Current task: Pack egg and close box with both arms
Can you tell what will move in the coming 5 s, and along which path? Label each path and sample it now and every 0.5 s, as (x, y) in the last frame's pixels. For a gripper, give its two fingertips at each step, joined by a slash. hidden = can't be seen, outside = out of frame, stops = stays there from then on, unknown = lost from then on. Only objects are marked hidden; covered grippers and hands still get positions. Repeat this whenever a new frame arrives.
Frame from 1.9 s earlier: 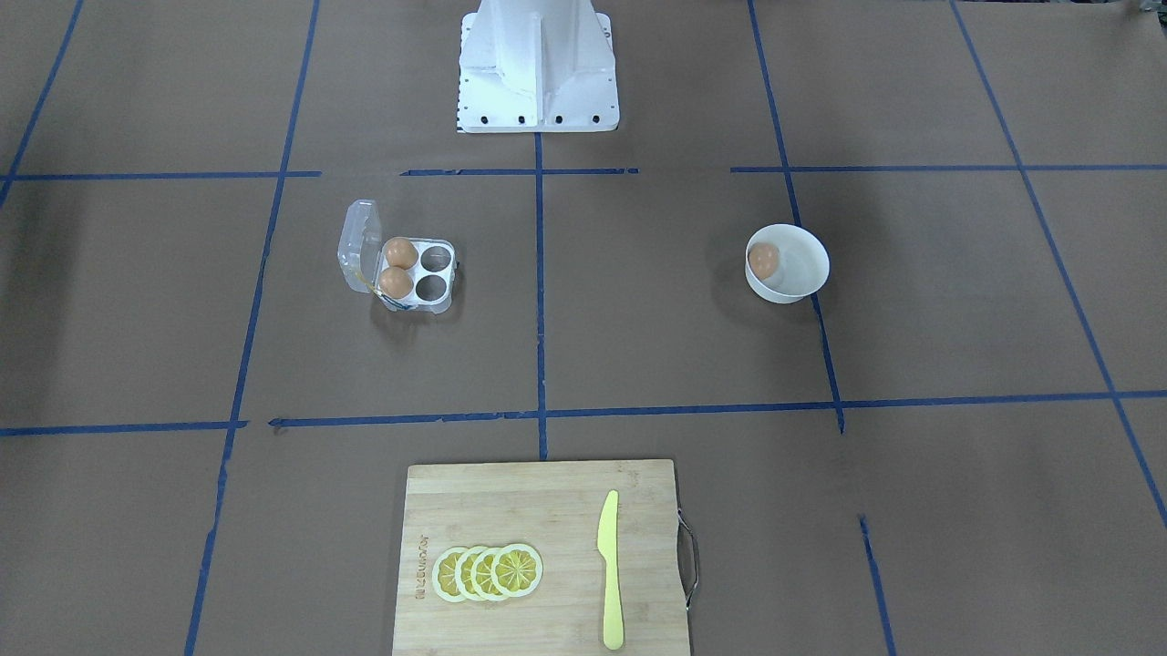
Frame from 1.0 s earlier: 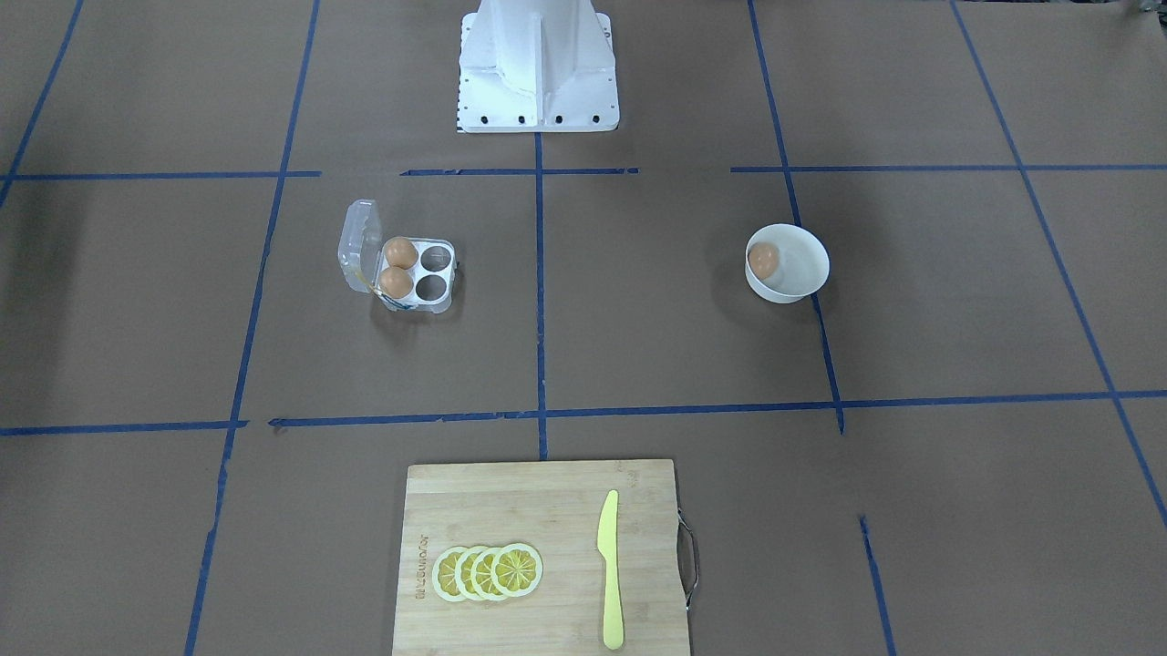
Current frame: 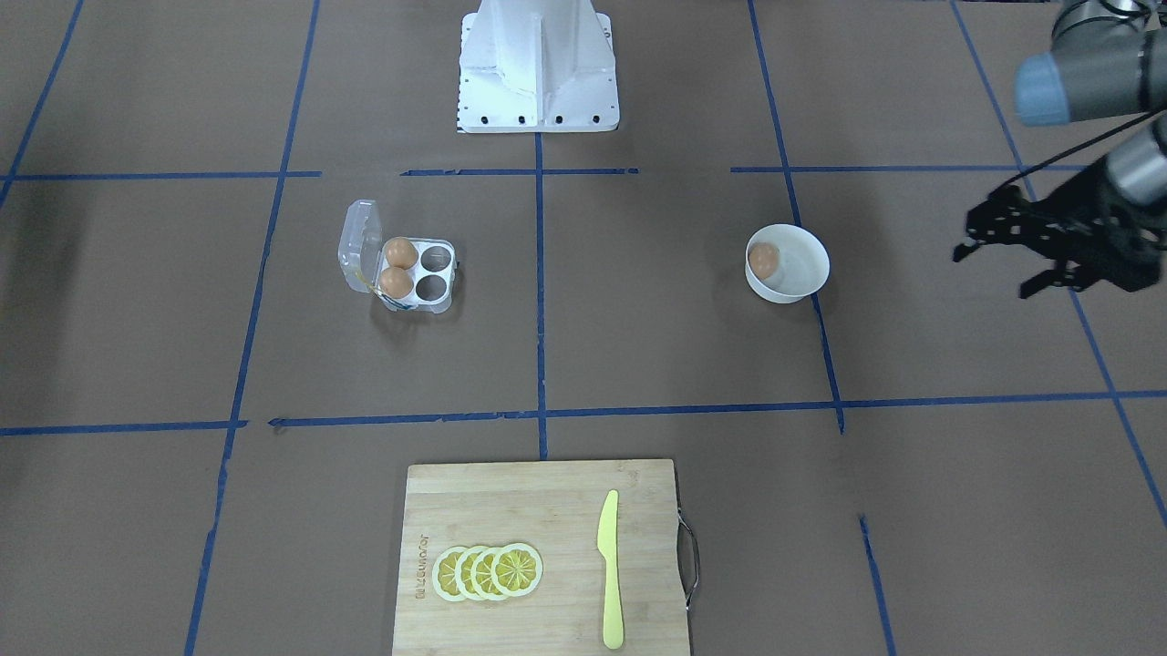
brown egg: (764, 259) (764, 259) (764, 259) (764, 259) (765, 261) (767, 264) (775, 267) (799, 271) (766, 270) (642, 262) (514, 266)
robot's left gripper: (1021, 293)/(958, 258) (845, 272)/(800, 238) (804, 269)/(767, 244) (794, 275)/(759, 252) (780, 270)/(750, 251) (781, 275)/(751, 256) (780, 276)/(754, 260) (785, 277)/(760, 261) (834, 291)/(806, 274) (682, 280)/(654, 263) (498, 268)/(468, 253)

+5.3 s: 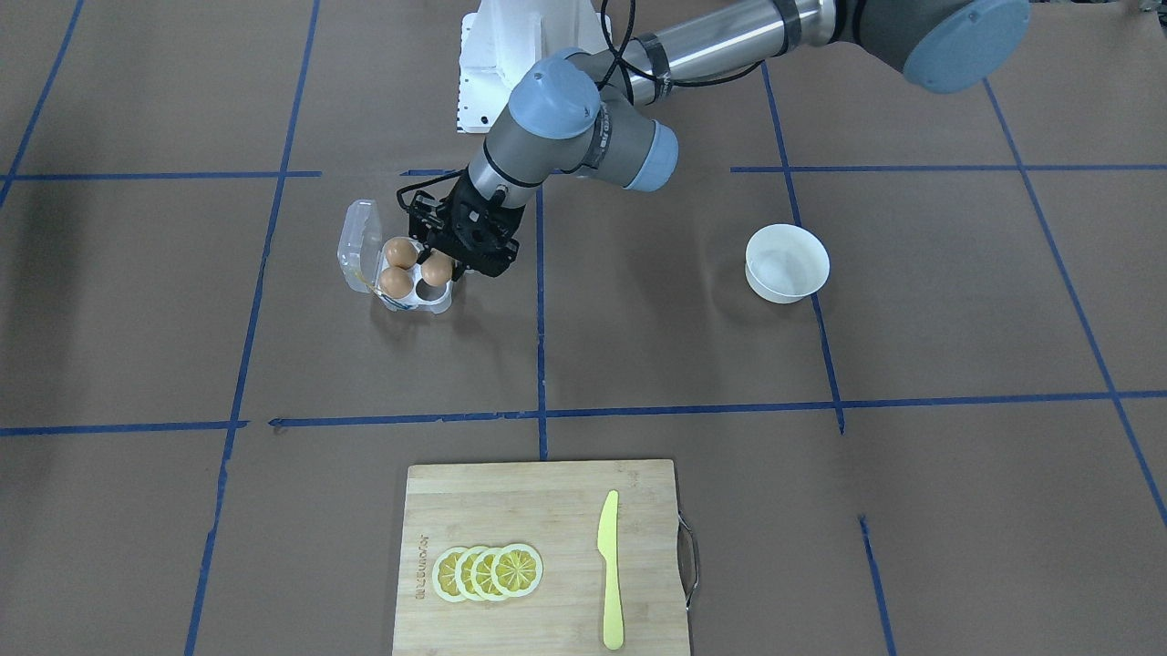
brown egg: (436, 270) (435, 265) (435, 260) (434, 255) (434, 255) (449, 258) (476, 262) stops
clear plastic egg box: (399, 264) (399, 264) (399, 264) (399, 264) (404, 264) (424, 269) (456, 277) stops
robot's left gripper: (449, 279)/(419, 263) (434, 273)/(403, 258) (447, 270)/(393, 244) (500, 281)/(441, 250) (609, 317)/(548, 284) (674, 346)/(609, 313) (712, 363)/(645, 330) (823, 375)/(755, 342) (1072, 391)/(988, 360) outside outside
robot's right gripper: outside outside outside (31, 322)/outside (247, 305)/(192, 311) (426, 255)/(374, 260) (491, 232)/(433, 235) (379, 270)/(316, 270) (57, 332)/outside outside outside

